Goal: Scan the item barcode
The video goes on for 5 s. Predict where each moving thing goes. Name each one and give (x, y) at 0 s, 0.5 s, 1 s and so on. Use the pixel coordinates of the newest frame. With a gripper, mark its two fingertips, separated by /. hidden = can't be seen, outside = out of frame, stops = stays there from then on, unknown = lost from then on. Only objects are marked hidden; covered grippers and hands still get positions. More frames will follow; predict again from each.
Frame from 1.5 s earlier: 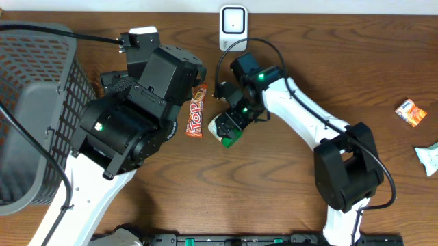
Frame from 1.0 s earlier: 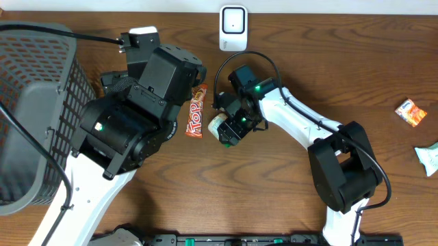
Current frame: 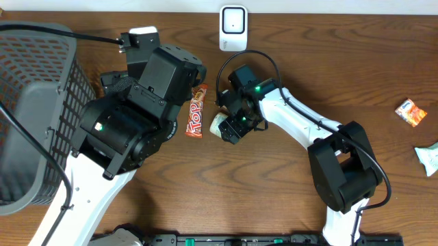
white jar with green lid: (226, 127) (225, 134) (225, 141) (224, 144) (224, 144) (232, 143) (233, 142) (243, 149) (252, 156) (254, 161) (254, 171)
robot's right gripper: (224, 138)/(241, 124) (227, 138)/(241, 127) (231, 146)/(245, 138) (228, 144)/(252, 135) (218, 145)/(247, 137) (213, 151)/(244, 149) (221, 148)/(239, 148) (233, 154)/(251, 154) (241, 158)/(258, 164) (242, 162)/(260, 170) (245, 177)/(263, 186)

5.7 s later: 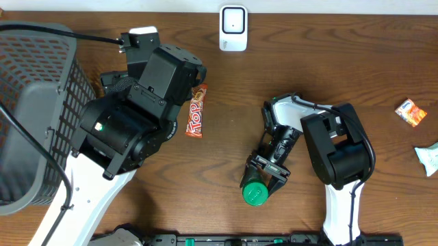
white jar with green lid: (254, 187) (253, 188) (252, 190) (251, 191) (251, 191) (251, 191) (251, 191) (251, 191) (255, 197) (254, 195) (263, 192)
robot's right gripper: (243, 188)/(262, 198) (243, 168)/(266, 187) (251, 134)/(279, 146) (267, 95)/(302, 91) (245, 164)/(276, 153) (230, 185)/(264, 175) (234, 207)/(258, 181) (243, 197)/(259, 169) (245, 206)/(259, 179) (244, 202)/(258, 179) (255, 170)/(275, 151)

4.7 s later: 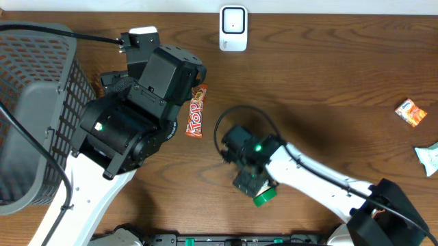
white jar with green lid: (260, 190) (265, 194) (273, 196) (275, 192) (273, 190) (276, 192) (276, 192) (276, 192) (276, 192) stops
robot's right gripper: (246, 186)/(262, 164) (252, 175)/(277, 154) (236, 169)/(259, 152) (246, 199)/(271, 181) (244, 195)/(275, 182) (242, 194)/(273, 180) (240, 182)/(274, 173) (252, 189)/(287, 184) (258, 191)/(293, 187) (256, 187)/(290, 182) (257, 194)/(289, 193)

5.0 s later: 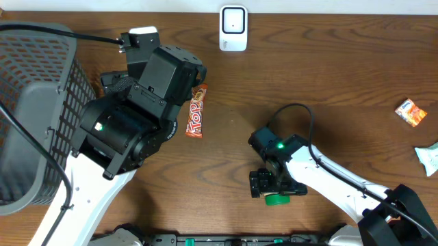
white jar with green lid: (275, 189) (269, 187) (262, 186) (258, 184) (258, 181) (255, 164) hidden (248, 101) (248, 99) (250, 97) (252, 104)
robot's right gripper: (257, 194)/(289, 193) (261, 192)/(281, 192) (244, 184)/(263, 186) (246, 175)/(278, 178) (245, 183)/(268, 185) (242, 157)/(262, 157) (238, 116)/(258, 114) (237, 115)/(263, 111) (239, 105)/(270, 101) (241, 106)/(262, 104) (247, 112)/(265, 109)

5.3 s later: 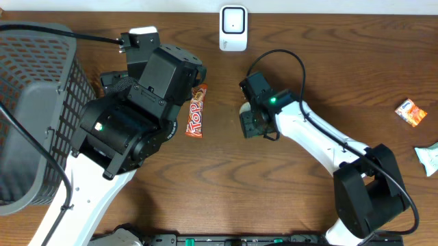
white jar with green lid: (254, 115) (270, 139) (271, 151) (273, 162) (269, 161) (266, 159) (263, 159) (257, 162) (264, 156) (261, 131) (255, 69)
robot's right gripper: (247, 128)/(265, 125) (261, 147)/(281, 145) (268, 161)/(289, 159) (264, 168)/(284, 165) (251, 159)/(283, 156) (244, 157)/(277, 157) (243, 161)/(274, 162) (245, 162)/(265, 163) (251, 155)/(270, 159) (244, 130)/(262, 133) (240, 52)/(260, 51)

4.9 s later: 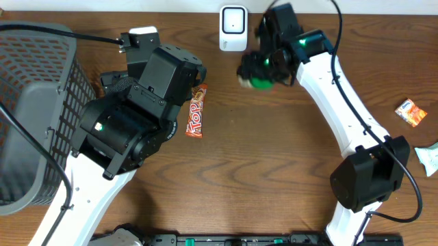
white jar with green lid: (256, 78) (253, 31) hidden hidden hidden hidden (407, 104) (388, 114) (400, 117) stops
robot's left gripper: (120, 76)/(168, 69) (120, 76)/(168, 69) (120, 76)/(168, 69) (120, 76)/(168, 69) (120, 76)/(168, 69) (120, 76)/(168, 69) (120, 76)/(168, 69) (120, 76)/(168, 69) (120, 76)/(168, 69) (120, 76)/(168, 69) (118, 66)/(167, 57)
robot's right gripper: (240, 67)/(260, 67) (235, 15)/(256, 12) (227, 4)/outside (226, 13)/(244, 8) (239, 22)/(259, 17) (384, 54)/(408, 64) (397, 95)/(414, 110) (381, 106)/(397, 119) (395, 101)/(418, 124) (423, 25)/outside (292, 54)/(321, 63)

